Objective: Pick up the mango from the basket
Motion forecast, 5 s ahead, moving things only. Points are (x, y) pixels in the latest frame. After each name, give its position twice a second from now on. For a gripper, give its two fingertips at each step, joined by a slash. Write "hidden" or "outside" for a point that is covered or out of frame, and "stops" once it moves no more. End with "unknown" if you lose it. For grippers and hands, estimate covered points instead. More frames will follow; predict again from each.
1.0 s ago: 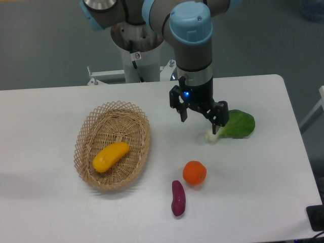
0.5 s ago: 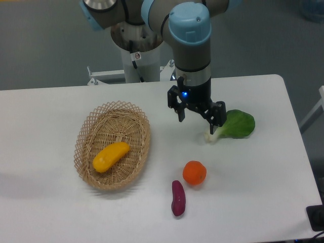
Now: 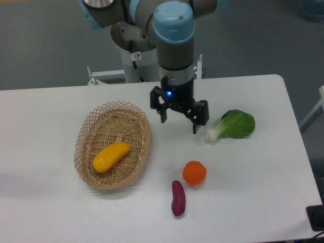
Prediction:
yellow mango: (111, 156) (111, 156) (111, 156) (111, 156) (111, 156) (111, 156) (111, 156) (111, 157) (112, 158) (133, 157) (168, 154)
gripper: (196, 131)/(166, 121) (161, 137)/(132, 127) (141, 147)/(114, 139) (121, 157)/(97, 146) (115, 163)/(93, 151) (116, 164)/(94, 152) (115, 165)/(97, 155) (114, 164)/(101, 156) (113, 164)/(100, 157) (136, 161)/(121, 156) (178, 158)/(162, 153)

